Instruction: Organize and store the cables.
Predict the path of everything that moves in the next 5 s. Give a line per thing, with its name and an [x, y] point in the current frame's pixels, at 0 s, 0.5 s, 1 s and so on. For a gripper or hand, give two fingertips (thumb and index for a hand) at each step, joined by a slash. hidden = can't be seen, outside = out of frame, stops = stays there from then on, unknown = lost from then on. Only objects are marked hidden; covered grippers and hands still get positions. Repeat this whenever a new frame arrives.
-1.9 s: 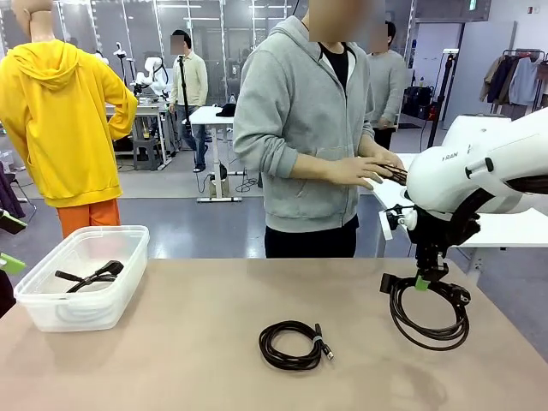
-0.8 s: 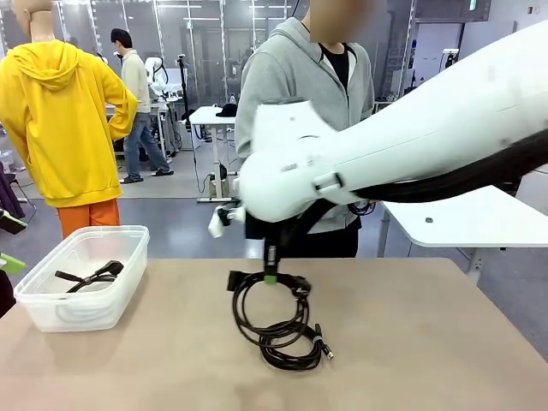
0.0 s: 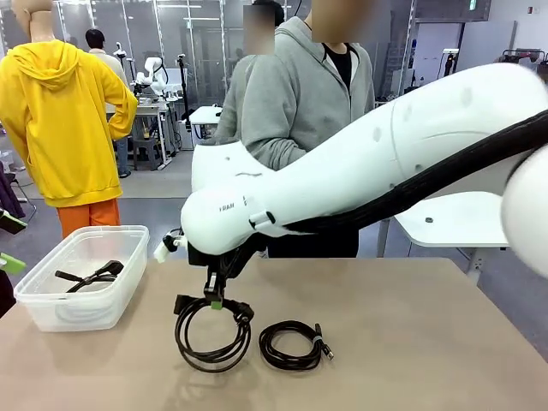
coiled black power cord: [213, 333] [211, 342] [209, 351] stops
coiled black cable with grey strap: hidden hidden hidden hidden hidden hidden [368, 154] [366, 155] [364, 156] [381, 154] [399, 153]
hand on the left: outside outside outside outside outside outside [378, 146]/[384, 150] [383, 141]/[388, 146] [387, 137]/[392, 143] [405, 162]/[409, 168] [424, 188]/[426, 194]
hand on the right: outside outside outside outside outside outside [384, 141]/[390, 147] [386, 137]/[393, 144] [388, 134]/[395, 140] [401, 134]/[405, 141] [415, 134]/[414, 142]
robot's left gripper: [20, 268]/[23, 231] [20, 268]/[23, 231] [9, 261]/[12, 220] [35, 266]/[45, 221] [108, 261]/[115, 225] [187, 272]/[183, 242] [200, 289]/[199, 259] [201, 291]/[199, 261] [200, 322]/[203, 291] [204, 332]/[207, 303] [206, 344]/[208, 322]
robot's right gripper: [220, 299]/[218, 304] [214, 315]/[210, 326] [217, 298]/[209, 318] [249, 249]/[235, 276] [356, 223]/[346, 249] [466, 244]/[462, 269] [544, 234]/[539, 256] [533, 242]/[529, 264] stops

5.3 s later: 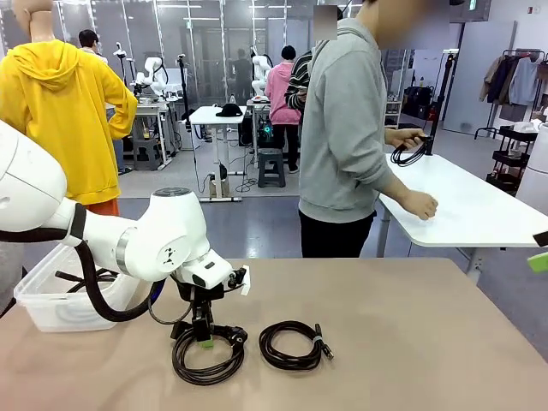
coiled black power cord: [209, 353] [211, 351] [202, 329] [192, 308] [190, 306] [158, 288] [116, 269] [74, 251] [79, 262] [85, 273] [86, 276]
coiled black cable with grey strap: [409, 152] [412, 162] [400, 168] [377, 171] [354, 172] [342, 174] [354, 172] [366, 170] [370, 170] [375, 170] [375, 171]
hand on the left: [435, 203]/[436, 209] [426, 156]/[430, 163] [408, 138]/[412, 146] [386, 144]/[390, 151] [368, 155]/[372, 163] [359, 165]/[362, 173] [373, 163]/[376, 171] [387, 160]/[390, 169] [391, 163]/[395, 171] [395, 166]/[400, 174] [393, 169]/[398, 176]
hand on the right: [423, 134]/[420, 142] [419, 137]/[423, 143] [407, 138]/[413, 144] [390, 142]/[395, 149] [372, 154]/[378, 162] [361, 163]/[367, 173] [376, 162]/[380, 172] [391, 161]/[393, 171] [393, 161]/[397, 172] stops
robot's left gripper: [209, 336]/[209, 328] [212, 329]/[212, 326] [208, 318]/[208, 313] [191, 272]/[191, 266] [192, 282]/[192, 277] [157, 261]/[158, 256] [59, 230]/[61, 225] [75, 230]/[76, 226] [86, 249]/[86, 245] [85, 257]/[86, 247] [84, 257]/[84, 242]

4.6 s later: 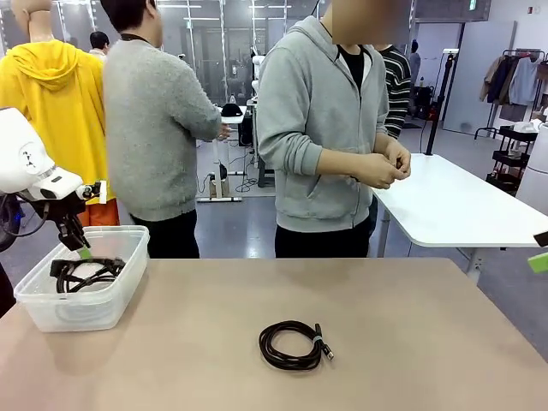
hand on the left: [396, 167]/[401, 175] [392, 170]/[397, 177] [388, 172]/[393, 178] [384, 172]/[390, 178] [384, 169]/[389, 175] [384, 167]/[390, 172] [385, 167]/[391, 174] [385, 168]/[391, 176] [385, 170]/[392, 179] [386, 173]/[393, 181] [387, 168]/[394, 176]
hand on the right: [395, 161]/[401, 172] [391, 164]/[397, 175] [387, 167]/[393, 176] [383, 167]/[391, 176] [383, 164]/[390, 174] [384, 164]/[390, 176] [386, 165]/[391, 176] [387, 165]/[392, 177] [387, 166]/[393, 178] [388, 167]/[394, 177] outside
robot's left gripper: [84, 256]/[85, 245] [84, 257]/[84, 240] [85, 257]/[85, 238] [84, 257]/[85, 238] [84, 257]/[85, 238] [88, 249]/[86, 230] [77, 236]/[65, 219] [71, 252]/[54, 235] [74, 246]/[58, 231] stops
robot's right gripper: [535, 243]/[531, 264] [535, 243]/[531, 264] [535, 243]/[531, 264] [535, 243]/[531, 264] [535, 243]/[531, 264] [535, 243]/[531, 265] [535, 243]/[531, 265] [530, 242]/[526, 263] [443, 249]/[420, 259] [390, 278]/[351, 287] [382, 306]/[343, 316]

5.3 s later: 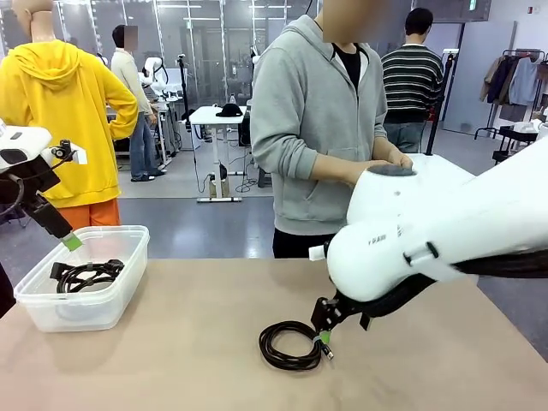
coiled black cable with silver plug: [295, 345] [295, 345] [296, 345] [297, 345] [294, 329] [291, 313] [291, 307] [258, 312] [222, 327] [208, 340] [209, 341]
coiled black cable with grey strap: hidden [396, 171] [403, 167] [411, 163] hidden hidden hidden hidden [355, 310] [349, 322] [348, 324]
hand on the left: [390, 163]/[398, 169] [404, 166]/[412, 176] [408, 158]/[417, 167] [412, 149]/[423, 158] [382, 164]/[390, 173] [352, 179]/[358, 189] [328, 207]/[331, 218] [338, 249]/[335, 261] [345, 283]/[339, 298] [341, 290]/[338, 307] outside
hand on the right: [399, 163]/[408, 168] [408, 163]/[415, 175] [411, 157]/[422, 168] [414, 152]/[429, 162] outside outside outside outside outside outside outside
robot's right gripper: [364, 328]/[326, 339] [352, 337]/[314, 346] [343, 343]/[309, 350] [337, 341]/[314, 347] [329, 342]/[322, 344] [324, 316]/[318, 318] [320, 301]/[313, 302] [307, 306]/[300, 307] [247, 319]/[240, 320] [239, 332]/[230, 334] [250, 323]/[214, 328]

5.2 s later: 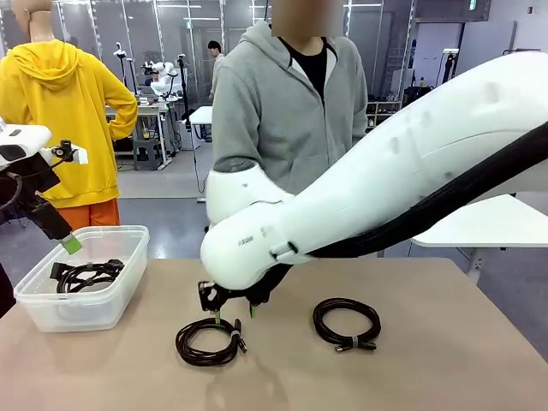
hand on the left: outside [230, 257]/[223, 269] [270, 253]/[264, 264] [260, 245]/[256, 254] [267, 240]/[262, 250] [239, 238]/[234, 247] [202, 248]/[197, 257] [199, 249]/[194, 257] [207, 248]/[202, 257] [215, 247]/[210, 257] [218, 248]/[213, 258]
hand on the right: outside [348, 245]/[352, 253] [345, 249]/[350, 256] [353, 246]/[354, 253] [356, 247]/[358, 255] [334, 249]/[335, 257] [294, 251]/[298, 259] [292, 251]/[297, 259] [304, 252]/[309, 259] [311, 252]/[316, 259] [312, 252]/[317, 259]
robot's left gripper: [74, 249]/[58, 234] [104, 257]/[80, 248] [182, 258]/[151, 258] [184, 253]/[152, 254] [195, 263]/[161, 266] [242, 285]/[203, 293] [261, 302]/[222, 309] [262, 315]/[224, 321] [259, 327]/[225, 334] [254, 332]/[230, 336] [243, 330]/[236, 331]
robot's right gripper: [250, 316]/[218, 320] [312, 277]/[272, 281] [397, 290]/[368, 302] [405, 283]/[379, 296] [418, 278]/[393, 294] [447, 267]/[431, 289] stops

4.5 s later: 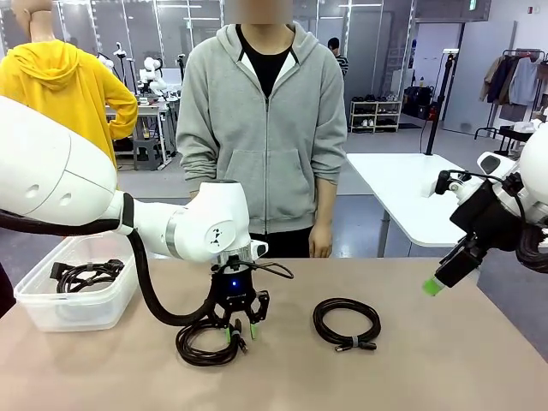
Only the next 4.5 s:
coiled black cable with silver plug: [210, 342] [214, 337] [205, 288] [174, 251] [132, 236] [91, 220] [79, 244] [88, 265] [87, 266] [91, 272]
robot's left gripper: [254, 332]/[230, 336] [243, 330]/[236, 331] [238, 286]/[231, 286] [227, 251]/[220, 251] [215, 252]/[208, 251] [126, 218]/[120, 218] [110, 236]/[103, 237] [118, 254]/[111, 255] [120, 254]/[104, 258] [118, 261]/[94, 263]

